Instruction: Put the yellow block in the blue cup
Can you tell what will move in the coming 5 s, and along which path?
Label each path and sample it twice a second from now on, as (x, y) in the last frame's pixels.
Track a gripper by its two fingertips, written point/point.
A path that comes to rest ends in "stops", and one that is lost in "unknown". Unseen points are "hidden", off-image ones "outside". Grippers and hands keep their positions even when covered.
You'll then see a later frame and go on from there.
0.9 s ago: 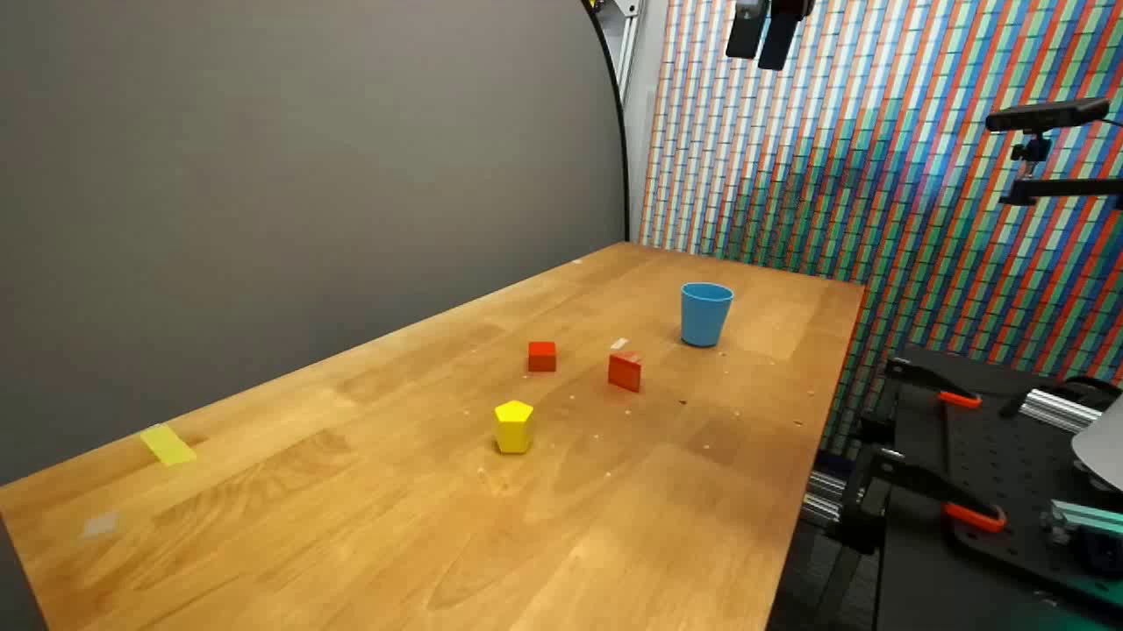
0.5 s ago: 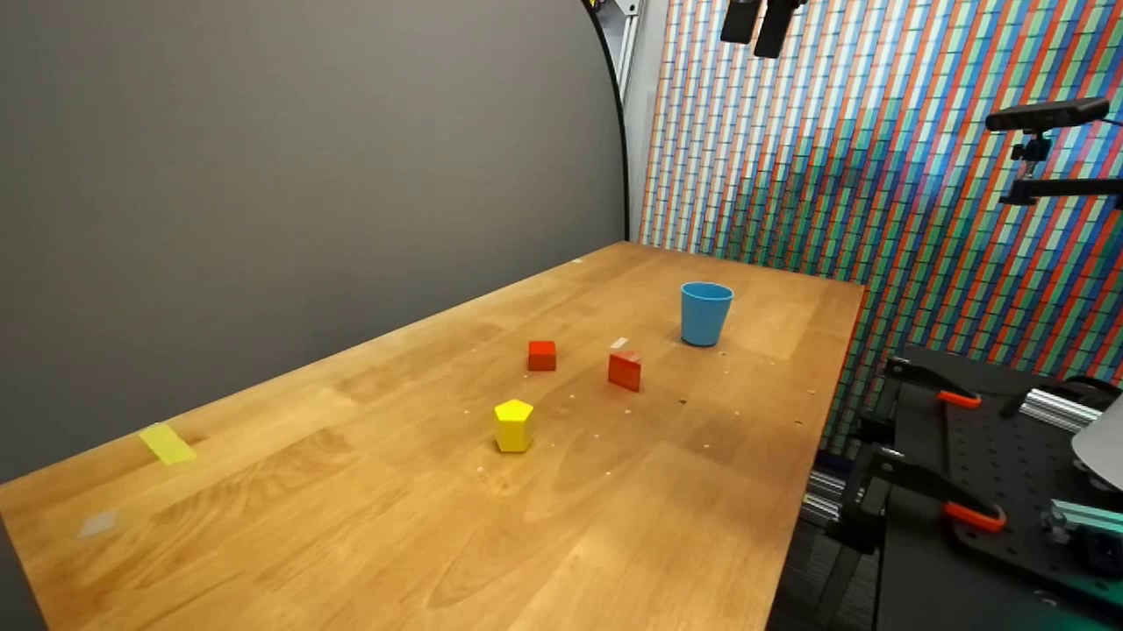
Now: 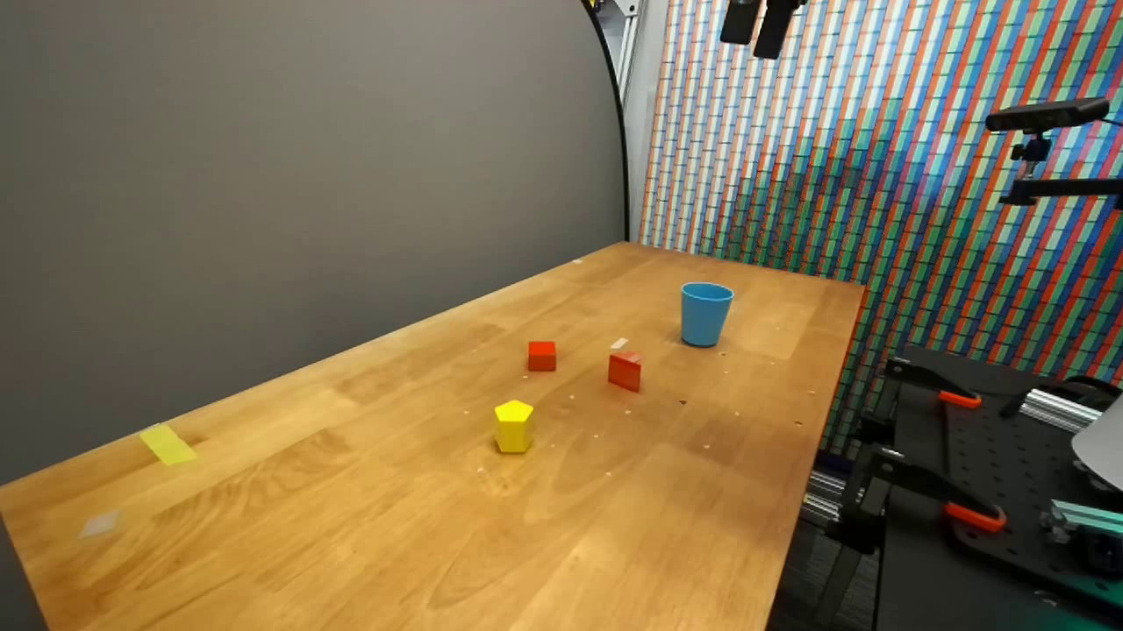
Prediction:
yellow pentagonal block: (514, 426) (514, 426) (514, 426) (514, 426) (514, 426) (514, 426) (520, 408) (533, 362) (547, 316) (605, 273) (676, 257)
gripper: (763, 57)/(735, 45) (706, 125)/(678, 132) (590, 242)/(557, 264) (513, 334)/(473, 358) (505, 405)/(456, 434) (506, 419)/(448, 452) (538, 412)/(476, 446) (545, 423)/(512, 442) (554, 346)/(523, 359) (619, 277)/(586, 280) (694, 270)/(662, 268)

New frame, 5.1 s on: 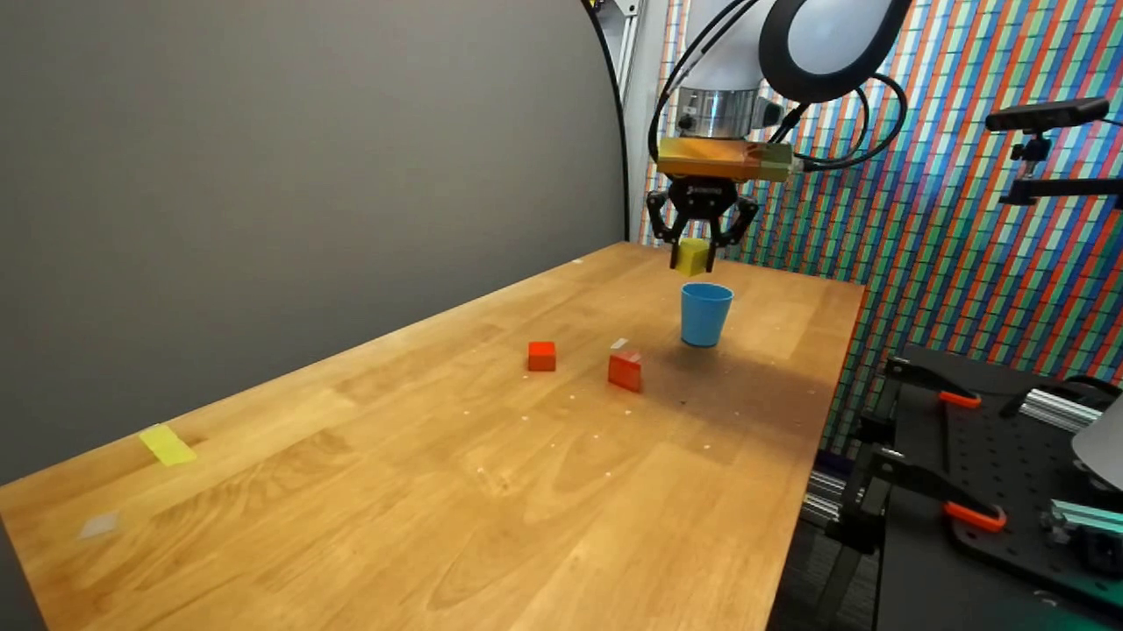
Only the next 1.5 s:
yellow pentagonal block: (693, 256) (703, 286) hidden hidden
gripper: (706, 269)/(675, 267) (723, 267)/(687, 262) (723, 259)/(660, 253) (685, 221)/(612, 224)

